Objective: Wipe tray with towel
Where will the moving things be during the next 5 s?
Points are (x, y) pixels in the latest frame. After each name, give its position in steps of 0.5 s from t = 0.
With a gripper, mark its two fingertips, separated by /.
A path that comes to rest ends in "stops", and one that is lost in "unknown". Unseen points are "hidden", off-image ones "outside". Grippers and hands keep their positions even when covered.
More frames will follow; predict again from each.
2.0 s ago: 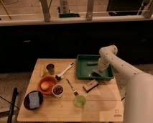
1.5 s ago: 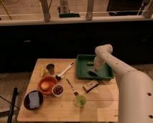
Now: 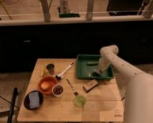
grey towel: (98, 73) (93, 72) (91, 74) (94, 73) (96, 73) (93, 72) (90, 73) (96, 75) (97, 73) (93, 73) (91, 74)
robot's right gripper: (101, 71)/(101, 70) (96, 70)/(95, 69) (93, 73)/(93, 73) (98, 75)/(98, 74) (100, 71)/(99, 70) (96, 70)/(96, 69) (93, 73)/(92, 72) (99, 75)/(99, 74) (101, 71)/(100, 70) (97, 70)/(96, 69) (93, 73)/(92, 72)

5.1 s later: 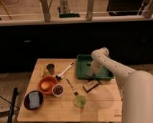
grey towel: (90, 74) (96, 74) (95, 73) (92, 72) stops
robot's right gripper: (94, 74)/(93, 73) (100, 73)/(99, 73) (98, 70)/(97, 69) (94, 71)/(93, 70) stops

